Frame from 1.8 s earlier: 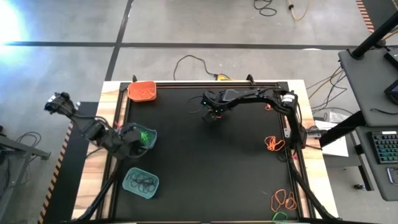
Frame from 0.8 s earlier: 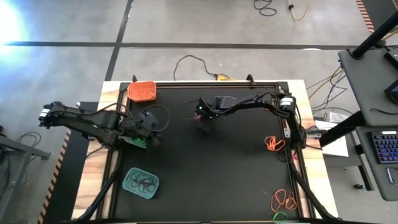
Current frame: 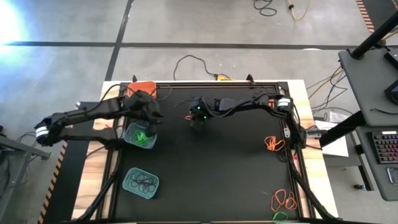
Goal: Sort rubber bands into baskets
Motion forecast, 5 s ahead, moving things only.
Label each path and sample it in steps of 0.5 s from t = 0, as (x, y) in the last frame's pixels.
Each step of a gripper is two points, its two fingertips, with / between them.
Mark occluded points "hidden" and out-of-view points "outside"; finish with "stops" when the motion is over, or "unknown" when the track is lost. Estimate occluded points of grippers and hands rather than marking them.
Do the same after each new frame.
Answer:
orange rubber band: (192, 118) (192, 118) (192, 118) (192, 118) (191, 114) (190, 110) (159, 94) (142, 91) stops
left gripper: (164, 116)/(162, 122) (179, 113)/(177, 119) (188, 112)/(182, 121) (190, 115)/(185, 121) (188, 112)/(186, 116) (187, 108)/(186, 110) (158, 93)/(156, 95) (143, 90)/(140, 90) (146, 92)/(139, 91) (148, 91)/(141, 90) (162, 115)/(159, 116)
right gripper: (195, 116)/(195, 118) (200, 111)/(202, 118) (204, 113)/(206, 119) (206, 113)/(208, 119) (210, 107)/(212, 114) (215, 100)/(217, 106) (212, 101)/(214, 107) (213, 102)/(214, 108) (218, 122)/(220, 128) (225, 133)/(229, 138) (239, 139)/(243, 144)

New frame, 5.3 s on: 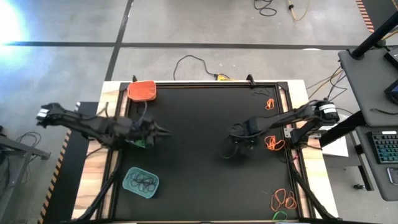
orange rubber band: (271, 142) (271, 142) (271, 142) (271, 142) hidden hidden hidden (190, 122) stops
orange rubber band: (271, 145) (271, 145) (271, 145) (271, 145) hidden hidden hidden (189, 124) stops
orange rubber band: (273, 144) (273, 144) (274, 144) (268, 144) (260, 145) stops
left gripper: (172, 133)/(172, 135) (184, 129)/(184, 132) (182, 122)/(182, 124) (173, 115)/(173, 117) (163, 113)/(163, 115) (158, 116)/(158, 119) (157, 120)/(157, 123) (158, 117)/(158, 119) (170, 112)/(170, 118) (180, 113)/(179, 119) (186, 119)/(185, 123)
right gripper: (249, 142)/(252, 147) (266, 141)/(269, 148) (270, 143)/(271, 146) (256, 139)/(257, 141) (223, 130)/(224, 132) (198, 125)/(199, 126) (190, 122)/(191, 124) (192, 118)/(194, 123) (216, 113)/(219, 119) (232, 111)/(234, 117) (237, 112)/(240, 118)

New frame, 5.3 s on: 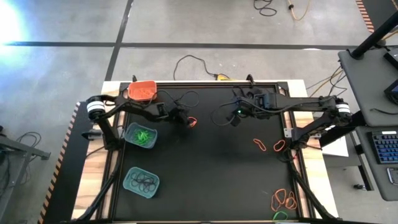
orange rubber band: (191, 122) (184, 109) (178, 96) hidden (161, 95) (146, 93) hidden hidden (146, 95) stops
orange rubber band: (190, 124) (184, 111) (178, 98) hidden (155, 103) stops
left gripper: (190, 122)/(188, 124) (183, 109)/(181, 111) (176, 95)/(174, 97) (161, 91)/(159, 92) (160, 92)/(156, 93) (148, 90)/(141, 89) (148, 93)/(142, 92) (149, 96)/(143, 95) (149, 88)/(144, 86) (161, 92)/(155, 90) (164, 100)/(158, 97)
right gripper: (241, 113)/(243, 118) (239, 110)/(242, 115) (238, 106)/(240, 112) stops

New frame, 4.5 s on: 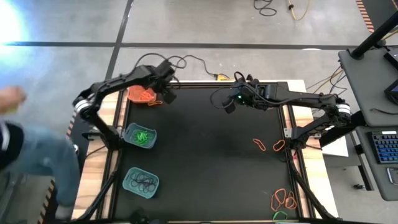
orange rubber band: (155, 103) (155, 103) (155, 103) (158, 102) hidden (142, 93) stops
left gripper: (162, 92)/(155, 90) (164, 100)/(158, 97) (161, 101)/(158, 100) (162, 100)/(160, 99) (159, 89)/(157, 89) (147, 89)/(145, 88) (144, 93)/(142, 92) (145, 94)/(142, 93) (146, 93)/(141, 92) (146, 93)/(140, 91) (157, 93)/(151, 92)
right gripper: (238, 102)/(240, 108) (237, 105)/(239, 111) (237, 105)/(239, 111) (237, 105)/(239, 111) (237, 105)/(239, 111) (237, 105)/(239, 111) (237, 105)/(239, 110) (237, 105)/(239, 110) (237, 105)/(239, 111) (237, 105)/(239, 111) (250, 104)/(254, 108)

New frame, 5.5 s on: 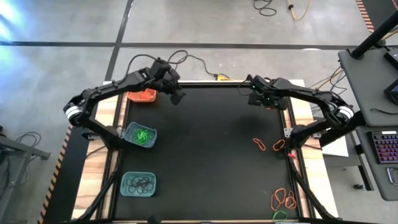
orange rubber band: (270, 105) hidden hidden hidden hidden hidden hidden (200, 120) stops
left gripper: (168, 93)/(163, 93) (168, 94)/(163, 94) (168, 94)/(163, 94) (172, 91)/(167, 91) (171, 92)/(166, 93) (171, 98)/(166, 100) (176, 105)/(171, 107) (188, 111)/(183, 115) (197, 115)/(191, 120) (197, 117)/(194, 119) (197, 114)/(195, 116)
right gripper: (264, 102)/(269, 105) (266, 105)/(271, 107) (267, 105)/(269, 107) (251, 108)/(253, 109) (217, 111)/(219, 113) (206, 113)/(208, 116) (203, 114)/(206, 118) (214, 108)/(218, 113) (218, 106)/(222, 111) stops

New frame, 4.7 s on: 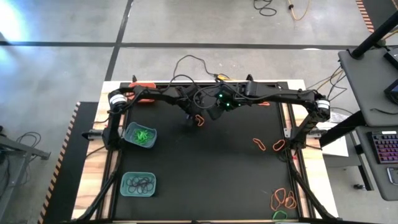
orange rubber band: (200, 120) (199, 115) (198, 111) hidden (142, 92) stops
left gripper: (197, 117)/(195, 119) (197, 113)/(195, 115) (187, 106)/(185, 107) (148, 90)/(147, 91) (143, 90)/(141, 90) (145, 91)/(141, 89) (148, 91)/(142, 89) (154, 89)/(148, 88) (159, 90)/(152, 89) (161, 93)/(154, 92) (161, 93)/(155, 92)
right gripper: (219, 106)/(223, 111) (223, 107)/(227, 112) (228, 107)/(232, 112) (236, 106)/(240, 111) (237, 105)/(241, 110) (240, 103)/(244, 108) (244, 101)/(248, 105) (254, 100)/(259, 104) (260, 101)/(264, 103) (256, 101)/(258, 102) (248, 98)/(250, 100)

